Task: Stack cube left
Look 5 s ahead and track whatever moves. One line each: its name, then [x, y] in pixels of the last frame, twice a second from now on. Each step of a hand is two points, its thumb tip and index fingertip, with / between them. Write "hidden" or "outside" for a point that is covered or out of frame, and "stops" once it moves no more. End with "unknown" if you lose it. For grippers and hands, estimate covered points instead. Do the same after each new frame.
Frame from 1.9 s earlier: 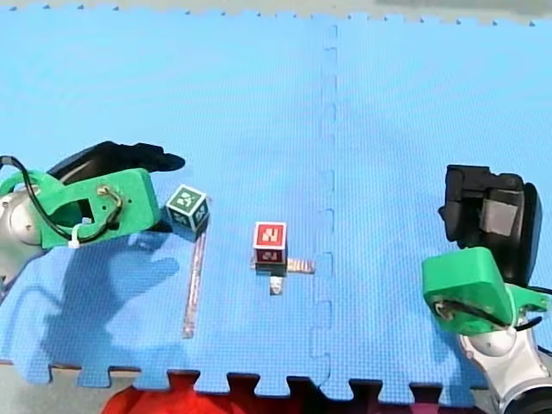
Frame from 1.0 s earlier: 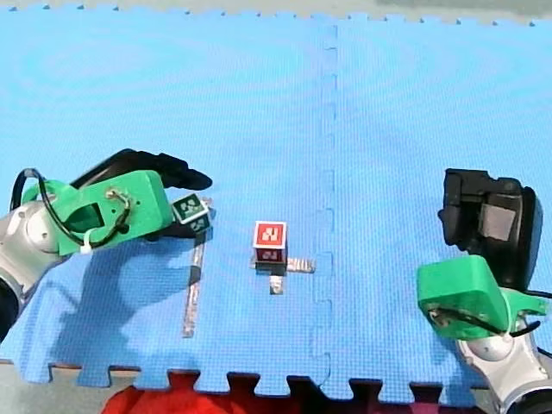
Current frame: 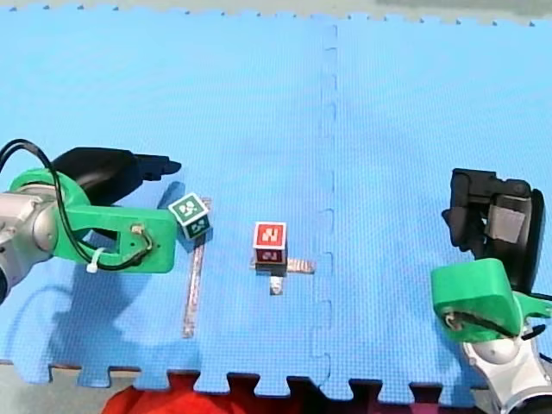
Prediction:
left robot hand: [167, 242]/[180, 166] [170, 233]/[188, 144] [182, 225]/[195, 149] [188, 224]/[202, 160] [177, 239]/[197, 173] [170, 238]/[194, 165] [180, 235]/[198, 162] [192, 237]/[209, 186] [191, 239]/[210, 189] [181, 244]/[205, 186] [180, 234]/[202, 194]

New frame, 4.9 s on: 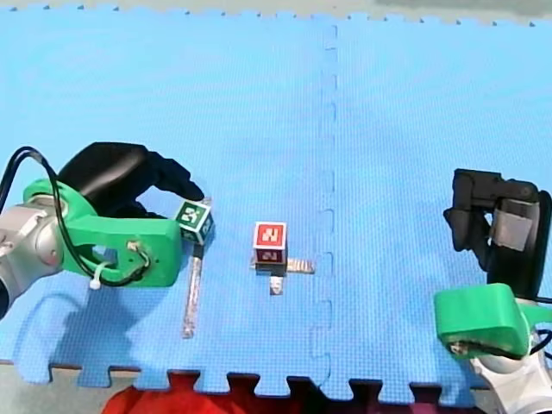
green cube with white markers: [194, 222] [191, 211] [198, 195] [208, 188] [219, 190] [250, 201] [260, 204] [264, 220] [267, 229] stops
left robot hand: [179, 236]/[202, 197] [182, 223]/[202, 185] [188, 209]/[208, 169] [197, 198]/[219, 161] [208, 197]/[231, 163] [239, 204]/[261, 172] [250, 207]/[271, 174] [257, 211]/[275, 191] [260, 218]/[276, 205] [260, 221]/[275, 210] [262, 219]/[288, 174]
right robot hand: [445, 214]/[459, 249] [444, 214]/[458, 249] [443, 220]/[457, 253] [443, 224]/[458, 257] [443, 226]/[457, 259] [442, 222]/[456, 254] [441, 221]/[456, 254] [440, 220]/[456, 253] [441, 220]/[456, 253] [442, 222]/[457, 256] [442, 227]/[458, 260]

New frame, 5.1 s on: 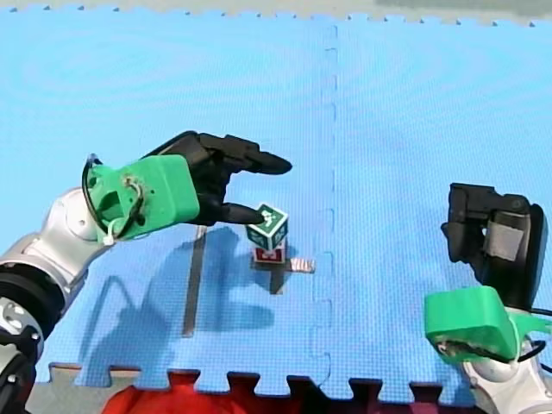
left robot hand: [263, 218]/[291, 166] [261, 192]/[283, 98] [246, 185]/[268, 84] [215, 185]/[229, 90] [184, 185]/[189, 97] [140, 208]/[136, 127] [96, 180]/[103, 128] [84, 166]/[95, 117] [78, 161]/[93, 110] [73, 156]/[90, 102] [75, 154]/[94, 102]
right robot hand: [442, 228]/[458, 260] [443, 235]/[460, 267] [446, 241]/[462, 273] [452, 239]/[469, 271] [457, 237]/[476, 270] [460, 237]/[480, 269] [405, 185]/[423, 200] [391, 179]/[410, 191] [393, 184]/[412, 197] [396, 189]/[414, 203] [400, 192]/[418, 207]

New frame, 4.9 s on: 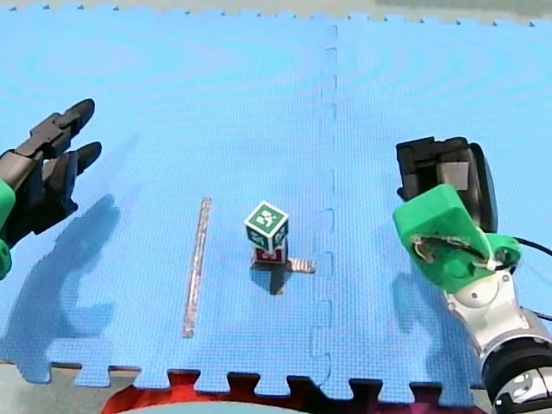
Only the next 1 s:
robot's right hand: [388, 179] [391, 182] [397, 185]

